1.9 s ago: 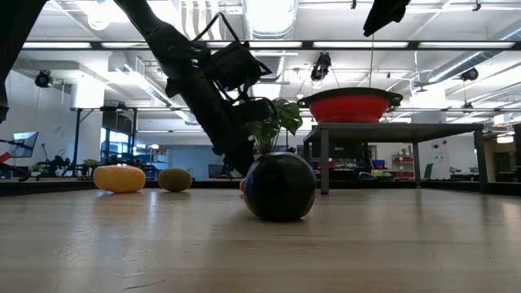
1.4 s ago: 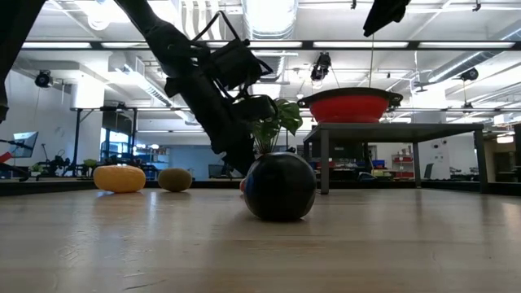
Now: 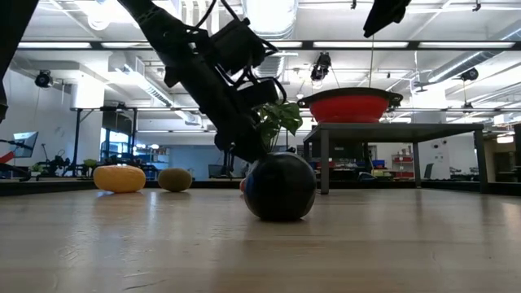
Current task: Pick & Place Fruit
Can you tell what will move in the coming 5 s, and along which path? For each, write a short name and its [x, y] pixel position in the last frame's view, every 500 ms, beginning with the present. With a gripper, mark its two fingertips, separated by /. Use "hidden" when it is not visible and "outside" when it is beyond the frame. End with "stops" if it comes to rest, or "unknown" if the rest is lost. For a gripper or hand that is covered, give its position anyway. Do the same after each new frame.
robot's left gripper: [271, 165]/[271, 168] [264, 170]/[265, 174] [269, 170]/[269, 173] [268, 177]/[268, 179] [268, 178]/[268, 178] [268, 176]/[269, 180] [273, 170]/[274, 174] [280, 167]/[282, 172] [282, 177]/[284, 182] [280, 177]/[280, 177] [301, 117]/[301, 117]
robot's right gripper: [365, 31]/[365, 37] [365, 32]/[365, 36] [365, 32]/[365, 36] [365, 31]/[365, 37] [365, 32]/[365, 36] [365, 32]/[365, 36] [365, 32]/[365, 36] [365, 31]/[365, 37] [365, 32]/[365, 36] [365, 34]/[365, 36] [371, 46]/[370, 49]

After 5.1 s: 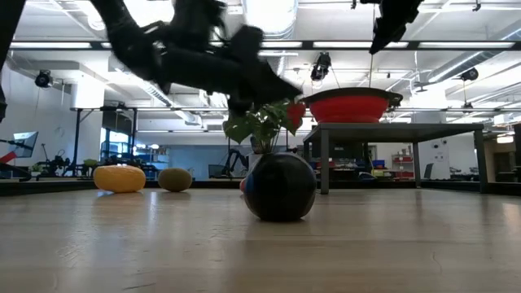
red strawberry: [296, 114] [293, 50] [304, 38] [313, 28] [316, 28] [319, 27] [327, 25] [344, 19] [354, 34] [354, 61] hidden
robot's left gripper: [301, 94]/[301, 94] [292, 33]/[292, 32] [304, 17]/[304, 17] [313, 3]/[313, 3] [320, 4]/[320, 3] [320, 2]/[320, 2] [320, 8]/outside [313, 43]/[322, 21] [314, 57]/[323, 34] stops
robot's right gripper: [373, 48]/[371, 53] [346, 51]/[340, 59] [326, 26]/[318, 41] [324, 19]/[311, 40] [316, 18]/[307, 33] [314, 21]/[308, 30] [313, 24]/[308, 33] [345, 23]/[342, 31] [347, 34]/[349, 38] [346, 83]/[349, 86] [347, 104]/[351, 106]

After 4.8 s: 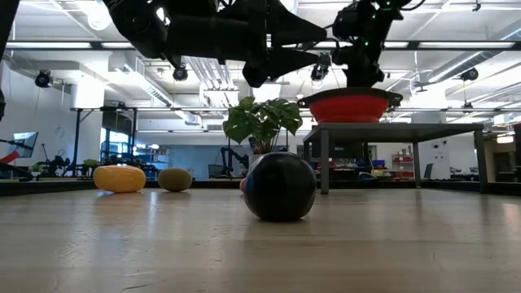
small orange-red fruit: [250, 186] [250, 186] [250, 186] [250, 186] [250, 186] [250, 186] hidden hidden hidden hidden [335, 27]
robot's left gripper: [316, 58]/[324, 34] [316, 57]/[324, 33] [309, 77]/[320, 61] [254, 134]/[274, 133] [238, 151]/[260, 148] [235, 172]/[258, 171] [239, 185]/[262, 186] [243, 187]/[256, 188] [250, 178]/[260, 178] [298, 132]/[306, 129] [332, 63]/[338, 54]
robot's right gripper: [348, 101]/[352, 103] [347, 105]/[353, 107] [349, 88]/[355, 91] [361, 44]/[363, 49] [367, 25]/[367, 30] [365, 29]/[366, 33] [365, 29]/[366, 34] [365, 29]/[366, 34] [366, 32]/[366, 36] [372, 34]/[371, 38] [377, 29]/[374, 34]

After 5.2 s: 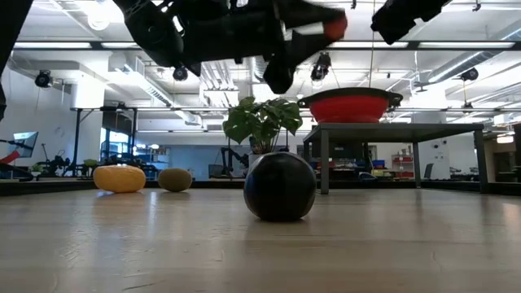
small orange-red fruit: [335, 27] [335, 25] [335, 25] [334, 27] [340, 3] [341, 3] [342, 3] [345, 3] [353, 5] [358, 15] [351, 56]
robot's left gripper: [340, 34]/[342, 16] [341, 29]/[341, 8] [341, 35]/[341, 14] [338, 39]/[339, 20] [346, 8]/outside [347, 9]/outside [347, 9]/outside [347, 23]/outside [345, 46]/[347, 9] [345, 54]/[347, 18] [346, 51]/[348, 14]
robot's right gripper: [376, 25]/[373, 28] [363, 8]/[355, 13] [345, 17]/[325, 28] outside/[328, 16] outside/[324, 8] outside/[326, 5] outside/[326, 5] [340, 1]/[328, 8] [375, 17]/[363, 25] [349, 20]/[348, 23] [342, 60]/[344, 63]

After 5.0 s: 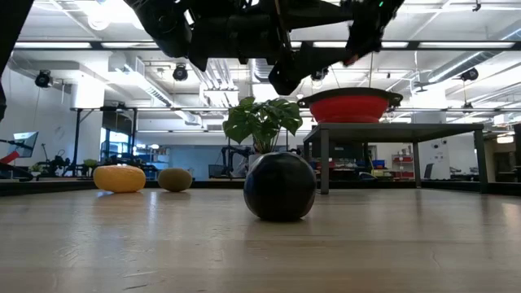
robot's left gripper: [346, 51]/[348, 14] [346, 56]/[348, 19] [346, 55]/[349, 17] [346, 55]/[349, 17] [339, 45]/[340, 7] [309, 50]/[309, 18] [294, 35]/[298, 13] [289, 82]/[292, 62] [286, 134]/[289, 122] [288, 172]/[289, 171] [292, 182]/[294, 186]
robot's right gripper: [342, 60]/[344, 63] [338, 98]/[341, 100] [339, 104]/[342, 106] [339, 104]/[345, 106] [346, 66]/[350, 70] [368, 46]/[368, 52] [378, 52]/[377, 57] [376, 51]/[375, 57] stops

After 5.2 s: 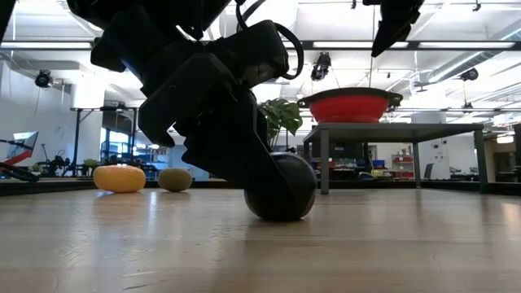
dark round plum: [280, 186] [292, 147] [309, 101] [324, 46] [333, 12] [340, 4] hidden hidden hidden hidden hidden
robot's left gripper: [292, 182]/[293, 186] [292, 173]/[300, 167] [312, 124]/[324, 102] [334, 60]/[338, 15] [343, 28]/outside [349, 22]/outside [354, 4]/outside outside [355, 1]/outside [357, 12]/outside [357, 25]/outside
robot's right gripper: [373, 51]/[373, 56] [371, 51]/[369, 54] [371, 40]/[366, 41] outside outside outside outside outside outside outside outside

